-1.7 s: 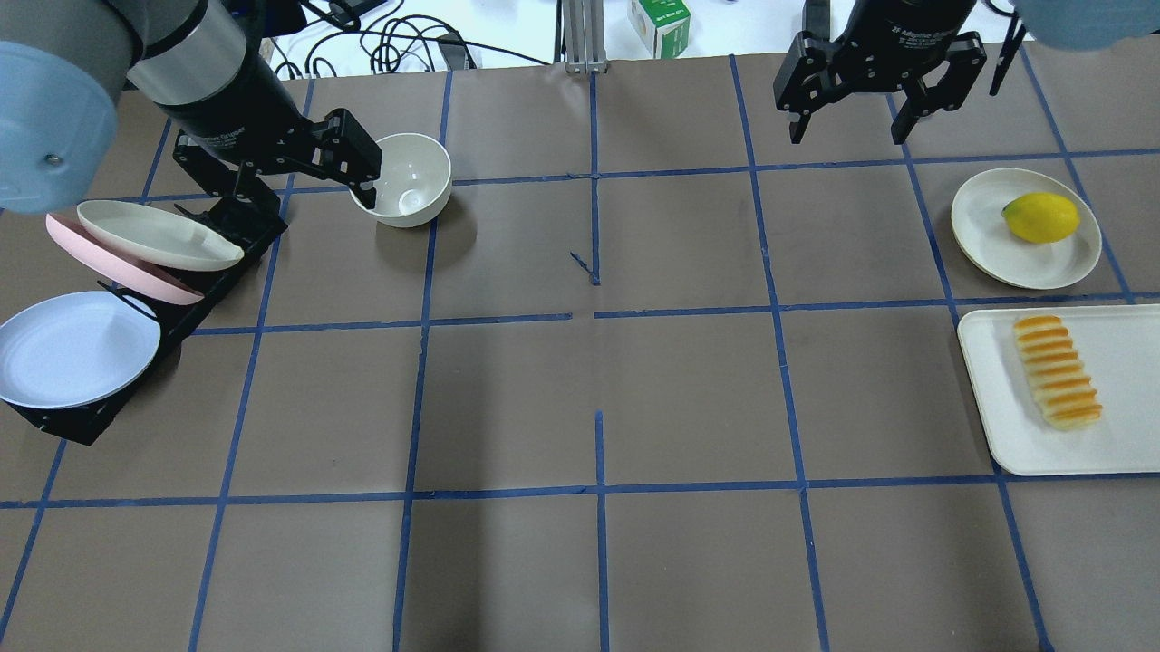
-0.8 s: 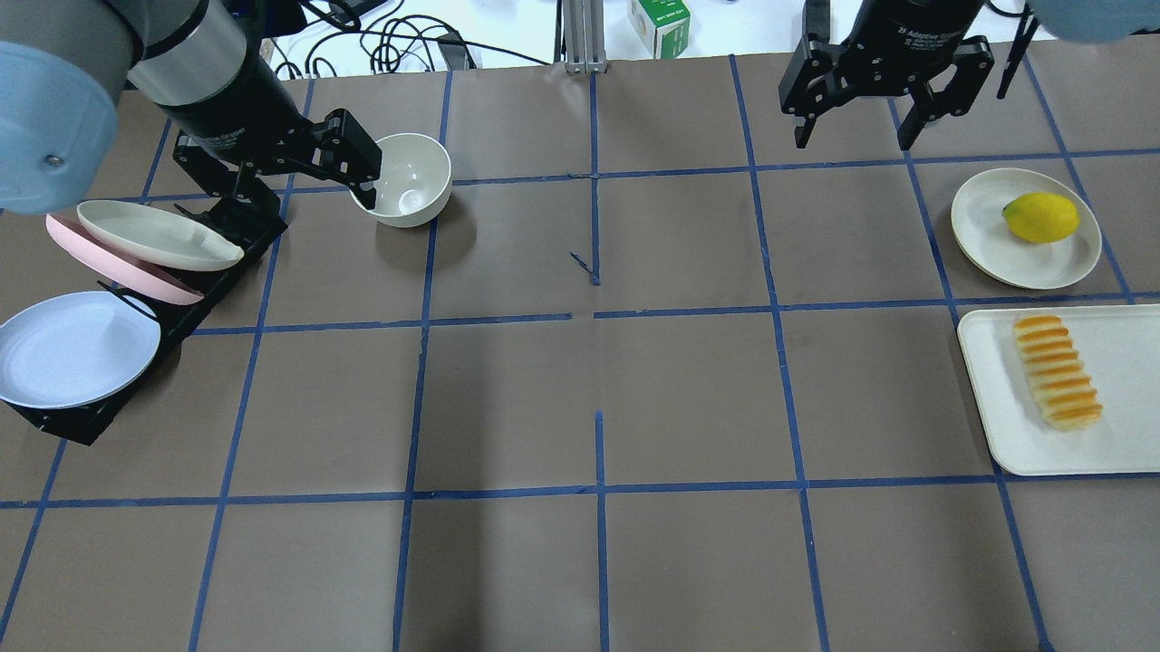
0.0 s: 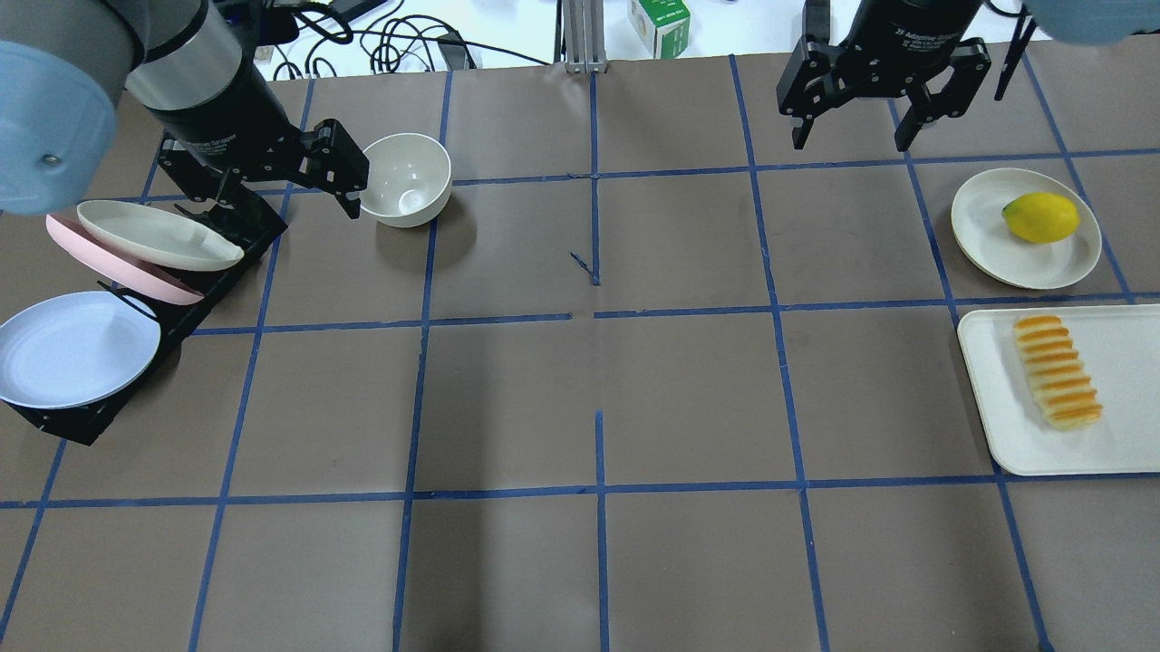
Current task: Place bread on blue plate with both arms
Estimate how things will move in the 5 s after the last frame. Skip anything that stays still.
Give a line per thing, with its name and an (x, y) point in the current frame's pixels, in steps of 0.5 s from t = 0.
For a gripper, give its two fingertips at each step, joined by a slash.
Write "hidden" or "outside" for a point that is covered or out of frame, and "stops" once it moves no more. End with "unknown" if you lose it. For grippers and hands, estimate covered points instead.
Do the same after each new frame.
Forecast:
blue plate: (76, 348) (76, 348) (76, 348) (76, 348) (76, 348) (76, 348) (76, 348) (76, 348) (72, 348) (55, 348) (38, 348)
robot's left gripper: (261, 217)/(352, 210) (250, 213)/(342, 206) (177, 202)/(272, 187) outside/(99, 196) outside outside/(0, 332) outside outside/(1, 367) outside/(6, 375) outside outside
robot's right gripper: (800, 142)/(894, 146) (802, 146)/(897, 148) (850, 162)/(943, 169) (958, 188)/(1045, 196) (1019, 246)/(1103, 253) (1045, 277)/(1128, 283) (1053, 318)/(1129, 325) (1024, 357)/(1095, 361) (1016, 366)/(1085, 365) (1014, 377)/(1066, 372) (1038, 363)/(1050, 362)

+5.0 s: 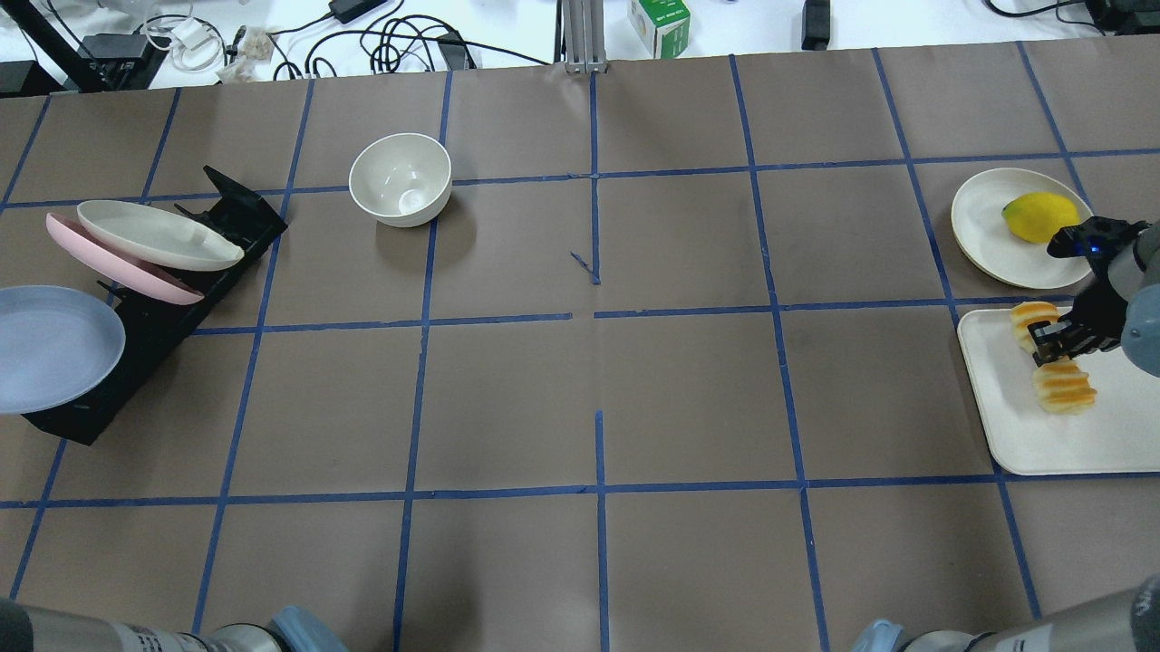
blue plate: (38, 348) (45, 337) (208, 283) (406, 252) (546, 283) (590, 309) stops
ridged bread loaf: (1053, 357) (1063, 330) (1068, 287) (1057, 245) (1013, 227) (923, 229) (817, 244) (713, 272) (621, 300) (590, 316) (594, 324)
robot's left gripper: outside outside (46, 303)/(46, 303) (326, 243)/(326, 243) (487, 270)/(487, 270) (524, 294)/(524, 294) (487, 275)/(532, 280) (408, 259)/(479, 269) (341, 258)/(427, 270) (295, 230)/(387, 236) (289, 199)/(382, 197)
robot's right gripper: (1038, 363)/(1050, 362) (1049, 339)/(1061, 337) (1058, 304)/(1068, 302) (1043, 249)/(1054, 247) (1015, 227)/(1026, 225) (909, 232)/(920, 231) (811, 246)/(822, 246) (706, 271)/(717, 271) (604, 297)/(613, 298) (575, 315)/(591, 318) (562, 278)/(620, 289)

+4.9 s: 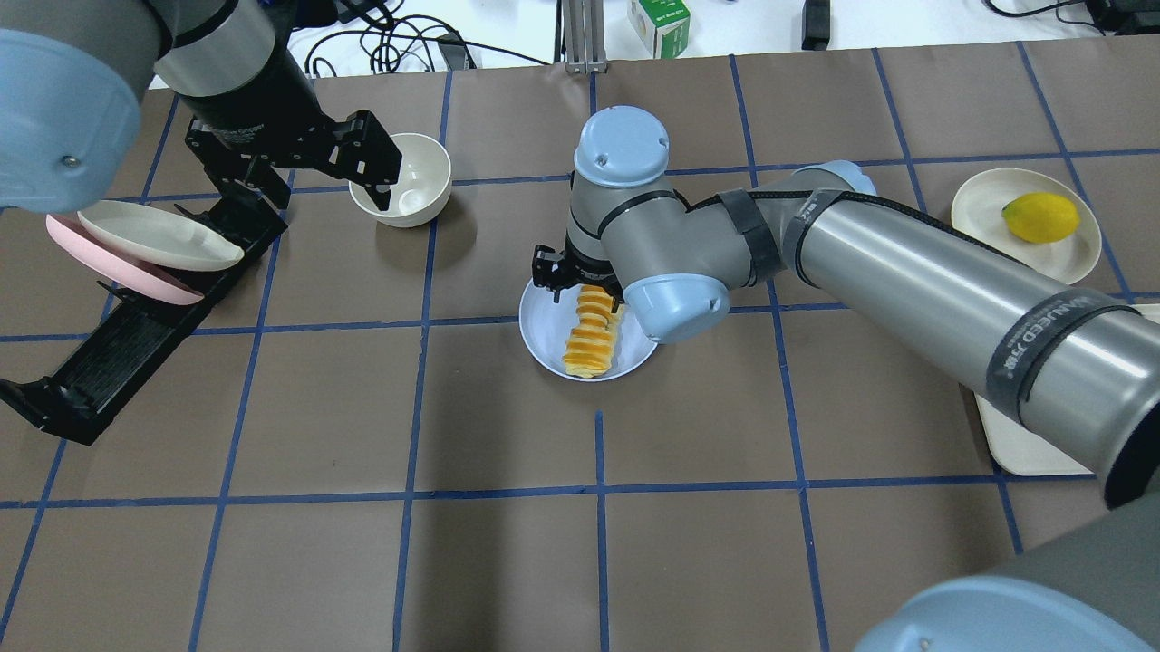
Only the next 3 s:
robot's right gripper: (562, 297)/(609, 306) (620, 206)/(695, 214) (736, 137)/(828, 142) (768, 124)/(862, 129) stops

